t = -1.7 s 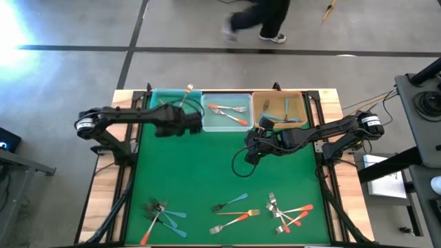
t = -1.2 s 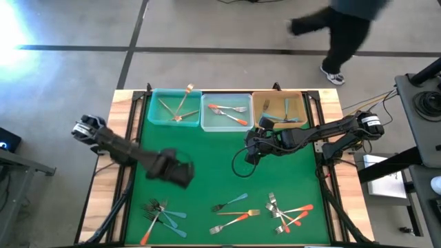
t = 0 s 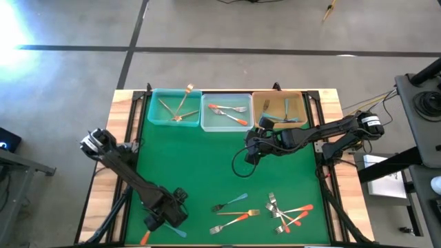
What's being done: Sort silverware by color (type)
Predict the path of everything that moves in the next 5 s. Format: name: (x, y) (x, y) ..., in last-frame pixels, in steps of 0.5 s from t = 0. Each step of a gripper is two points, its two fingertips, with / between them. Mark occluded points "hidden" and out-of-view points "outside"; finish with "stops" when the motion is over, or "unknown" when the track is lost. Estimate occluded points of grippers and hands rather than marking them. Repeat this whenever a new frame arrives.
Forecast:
robot's left gripper: (165, 219)/(176, 207) (169, 216)/(180, 205) (171, 218)/(182, 207) (170, 217)/(181, 206) (170, 217)/(181, 205) (171, 214)/(182, 203) (172, 212)/(183, 201) (171, 212)/(181, 202) (171, 214)/(179, 206) (174, 212)/(175, 211) (174, 214)/(175, 214)

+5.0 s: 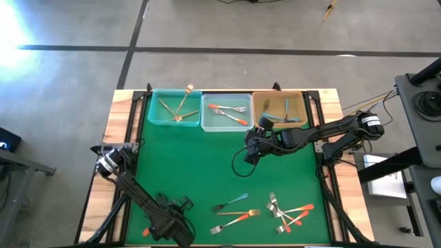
black fork with blue handle: (172, 206) (173, 207) (174, 208) (174, 208) (174, 207) (174, 205) (174, 206) (174, 206) (189, 193) (205, 184) (212, 180)
robot's left gripper: (174, 214)/(175, 214) (172, 214)/(173, 213) (171, 214)/(172, 213) (173, 210)/(174, 209) (174, 208)/(175, 207) (175, 210)/(175, 210) (175, 209)/(175, 209) (177, 212)/(177, 212) (183, 202)/(183, 202) (214, 181)/(214, 181) (216, 174)/(216, 174)

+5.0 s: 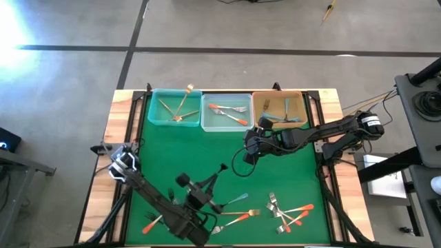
black fork with blue handle: (212, 180) (207, 192) (209, 183) (205, 157) (205, 141) (222, 151) (224, 133) (237, 134) (249, 134) (245, 144) (241, 151)
robot's left gripper: (216, 174)/(216, 174) (211, 190)/(211, 190) (214, 175)/(214, 175) (208, 156)/(208, 156) (207, 138)/(207, 138) (220, 150)/(220, 150) (222, 134)/(222, 134) (248, 139)/(248, 139) (259, 125)/(259, 125) (238, 129)/(238, 129) (215, 142)/(215, 142)
robot's right gripper: (245, 140)/(247, 135) (243, 140)/(245, 134) (240, 141)/(242, 136) (260, 127)/(263, 121) (250, 136)/(252, 130) (252, 140)/(254, 134) (260, 137)/(262, 132) (264, 136)/(266, 130) (267, 136)/(269, 130) (274, 132)/(277, 127) (262, 134)/(265, 127)

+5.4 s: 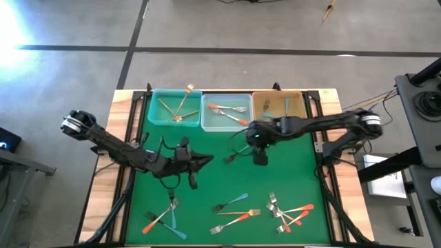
black fork with blue handle: (241, 151) (241, 151) (241, 150) (247, 143) (260, 126) (274, 109) (279, 103) (273, 111) stops
robot's left gripper: (213, 157)/(213, 157) (215, 178)/(215, 178) (213, 183)/(213, 183) (210, 183)/(210, 183) (202, 190)/(202, 190) (204, 185)/(204, 185) (202, 192)/(202, 192) (202, 193)/(202, 193) (204, 186)/(204, 186) (205, 206)/(205, 206) (197, 235)/(197, 235)
robot's right gripper: (249, 154)/(249, 144) (247, 158)/(245, 150) (238, 154)/(236, 147) (238, 153)/(236, 149) (240, 147)/(240, 147) (263, 110)/(263, 110) (277, 98)/(277, 97) (276, 97)/(278, 94) (276, 148)/(277, 145) (260, 183)/(259, 179) (240, 202)/(239, 199)

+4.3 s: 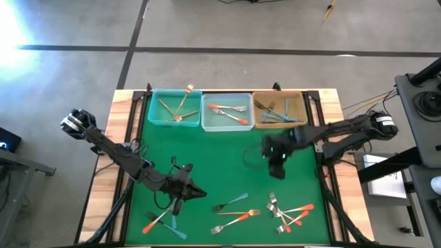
black fork with blue handle: (229, 203) (227, 203) (225, 203) (224, 203) (224, 203) hidden hidden hidden hidden (280, 105) (280, 105)
robot's left gripper: (206, 196)/(206, 196) (201, 222)/(201, 222) (197, 243)/(197, 243) outside (188, 244)/(188, 244) (189, 244)/(189, 244) (190, 237)/(190, 237) (195, 207)/(195, 207) (210, 210)/(210, 210) (212, 211)/(212, 211) (211, 214)/(211, 214)
robot's right gripper: (268, 169)/(268, 165) (247, 199)/(246, 195) (238, 205)/(236, 200) (229, 206)/(226, 199) (226, 206)/(224, 201) (228, 202)/(228, 202) (241, 165)/(241, 165) (259, 139)/(259, 139) (271, 116)/(271, 116) (281, 101)/(283, 99) (276, 138)/(278, 136)

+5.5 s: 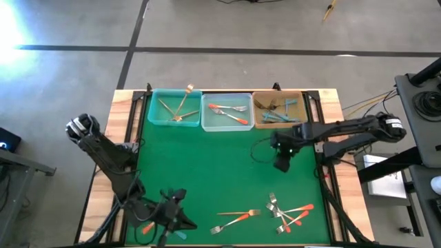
robot's left gripper: (197, 228)/(197, 228) (194, 222)/(194, 222) (195, 216)/(195, 216) (194, 216)/(194, 216) (194, 216)/(194, 216) (193, 217)/(193, 217) stops
robot's right gripper: (278, 160)/(279, 156) (268, 157)/(270, 153) (270, 179)/(272, 175) (279, 198)/(281, 194) (279, 217)/(280, 212) (283, 212)/(284, 206) (281, 215)/(282, 210) stops

